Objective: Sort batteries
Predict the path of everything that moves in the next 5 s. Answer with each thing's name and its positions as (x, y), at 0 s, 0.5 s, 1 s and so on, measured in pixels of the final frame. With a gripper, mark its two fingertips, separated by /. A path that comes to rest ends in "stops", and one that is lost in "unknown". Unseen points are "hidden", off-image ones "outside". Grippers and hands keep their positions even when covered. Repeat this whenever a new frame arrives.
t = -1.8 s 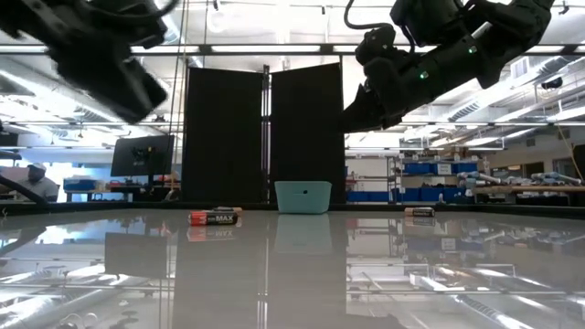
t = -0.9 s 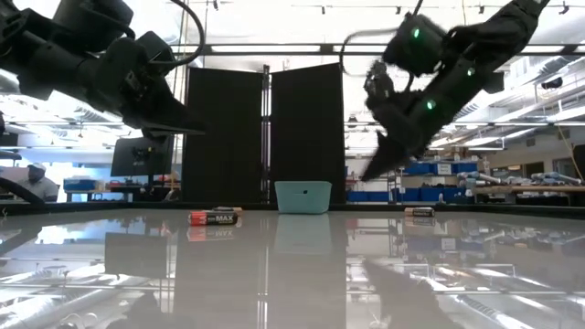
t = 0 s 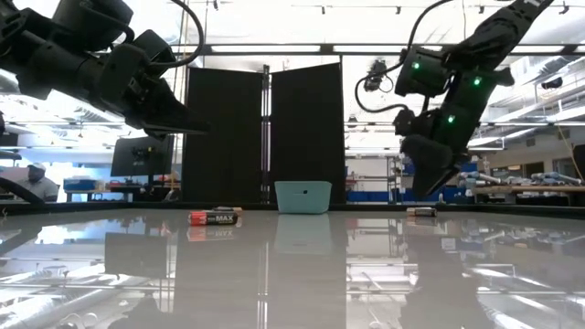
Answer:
copper and black battery: (420, 212) (420, 212) (401, 207) (368, 148) (332, 77) (311, 34) hidden hidden hidden hidden (291, 133)
robot's left gripper: (211, 129)/(210, 128) (211, 129)/(210, 128) (220, 114)/(220, 114) (252, 91)/(251, 90) (288, 54)/(287, 45) (306, 31)/(303, 14) (320, 33)/(318, 17) (319, 25)/(318, 19) (315, 23)/(314, 19) (307, 61)/(307, 57) (298, 130)/(299, 129)
robot's right gripper: (415, 200)/(424, 198) (425, 221)/(433, 216) (414, 213)/(415, 213) (326, 121)/(327, 123) (312, 41)/(313, 45) (312, 40)/(313, 43) (312, 41)/(313, 44) (312, 41)/(313, 44) (312, 40)/(315, 49) (323, 89)/(333, 90) (338, 119)/(339, 118)

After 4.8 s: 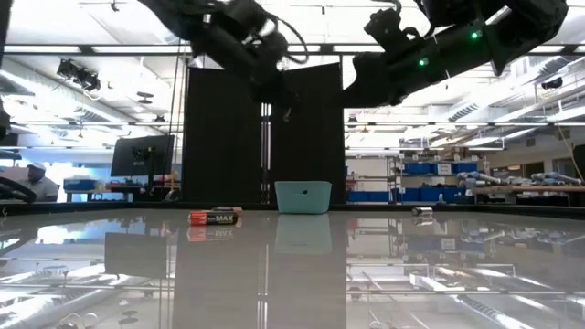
copper and black battery: (289, 111) (293, 167) hidden hidden hidden hidden hidden hidden hidden hidden hidden
red-tipped battery: (218, 211) (218, 211) (218, 211) (218, 211) (218, 211) (218, 211) (218, 211) (218, 211) (218, 211) (218, 211) (230, 194)
robot's left gripper: (299, 108)/(300, 107) (299, 168)/(301, 168) (298, 196)/(299, 196) (291, 200)/(292, 200) (288, 200)/(290, 200) (289, 157)/(289, 157) (253, 146)/(253, 146) (223, 181)/(222, 181) (224, 202)/(217, 204) (227, 209)/(217, 213) (216, 220)/(210, 222)
robot's right gripper: (331, 104)/(336, 104) (342, 129)/(343, 129) (345, 135)/(346, 135) (345, 135)/(345, 135) (345, 135)/(345, 135) (345, 136)/(346, 136) (349, 141)/(349, 141) stops

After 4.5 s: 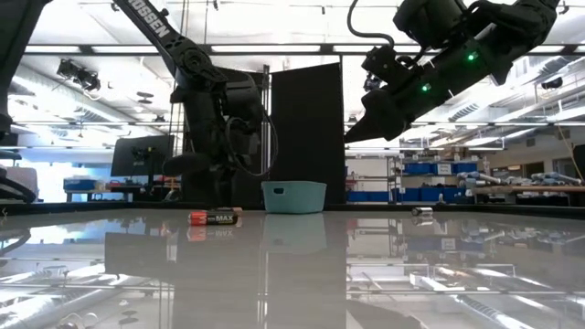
red-tipped battery: (218, 211) (230, 194) (243, 177) (269, 93) (291, 56) (304, 51) (315, 50) (319, 51) (323, 52) (325, 54) hidden
robot's left gripper: (227, 209)/(217, 213) (216, 220)/(210, 222) (234, 186)/(232, 186) (275, 98)/(275, 96) (291, 52)/(290, 48) (320, 57)/(319, 54) (321, 57)/(321, 53) (321, 57)/(321, 54) (325, 59)/(325, 56) (329, 60)/(328, 57) (315, 82)/(314, 75)
robot's right gripper: (345, 140)/(345, 140) (344, 140)/(345, 140) (344, 142)/(344, 142) (332, 107)/(332, 107) (318, 42)/(319, 47) (318, 38)/(322, 53) (319, 38)/(320, 48) (319, 39)/(319, 45) (318, 35)/(320, 47) (319, 40)/(320, 45) (328, 37)/(329, 42)

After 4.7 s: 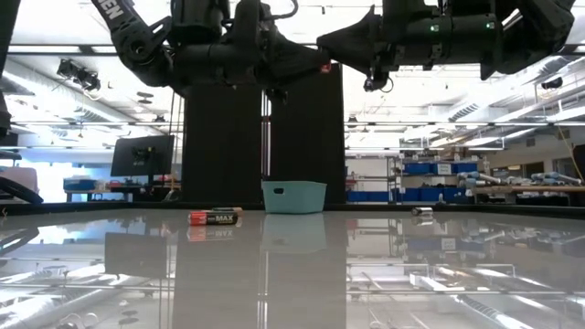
robot's left gripper: (329, 65)/(328, 57) (298, 88)/(296, 84) (250, 106)/(245, 105) (242, 92)/(237, 90) (235, 101)/(231, 100) (230, 108)/(225, 107) (230, 109)/(225, 108) (229, 110)/(224, 109) (229, 110)/(224, 109) (229, 110)/(224, 109) (199, 133)/(192, 131)
robot's right gripper: (319, 42)/(320, 47) (341, 50)/(342, 54) (470, 82)/(468, 88) outside outside outside outside outside outside outside (526, 130)/(525, 131)

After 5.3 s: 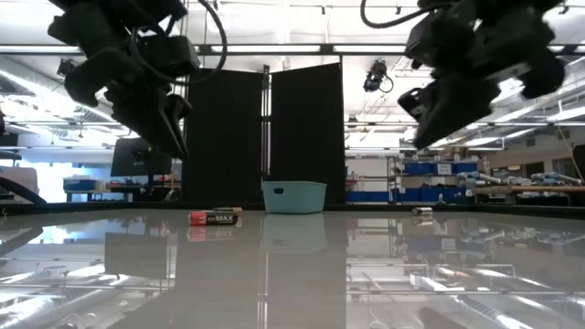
silver and black battery: hidden hidden hidden hidden hidden hidden (255, 218) (290, 218) (324, 217) (346, 216) (349, 216)
robot's left gripper: (185, 156)/(179, 155) (193, 166)/(190, 166) (213, 194)/(197, 194) (218, 221)/(201, 223) (218, 222)/(205, 224) (222, 211)/(208, 213) (237, 202)/(219, 206) (245, 224)/(245, 225) (258, 158)/(258, 157) (253, 150)/(253, 150) (253, 149)/(253, 149)
robot's right gripper: (423, 145)/(422, 145) (370, 122)/(369, 122) (380, 137)/(379, 137) (379, 134)/(378, 134) (378, 133)/(378, 133) (378, 133)/(378, 133) (378, 133)/(378, 133) (363, 159)/(363, 159) (329, 196)/(332, 199) (353, 218)/(361, 218) (361, 221)/(364, 220)

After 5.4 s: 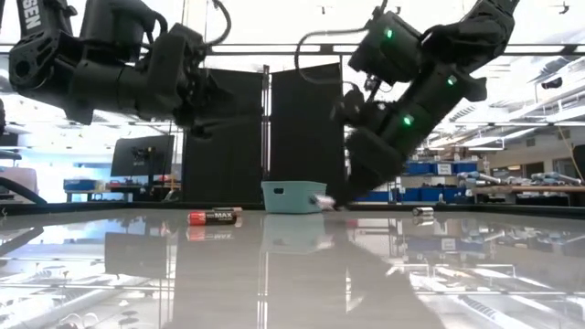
silver and black battery: (330, 203) (284, 99) (283, 14) (285, 9) (287, 5) (288, 3) hidden hidden hidden hidden hidden
robot's left gripper: (262, 112)/(262, 112) (261, 43)/(261, 40) (274, 18)/(271, 9) outside outside outside outside (286, 1)/outside outside outside outside
robot's right gripper: (340, 209)/(341, 208) (289, 107)/(291, 108) (289, 21)/(291, 25) (288, 16)/(290, 20) (288, 19)/(290, 22) (290, 7)/(291, 11) outside/(291, 3) outside outside outside outside

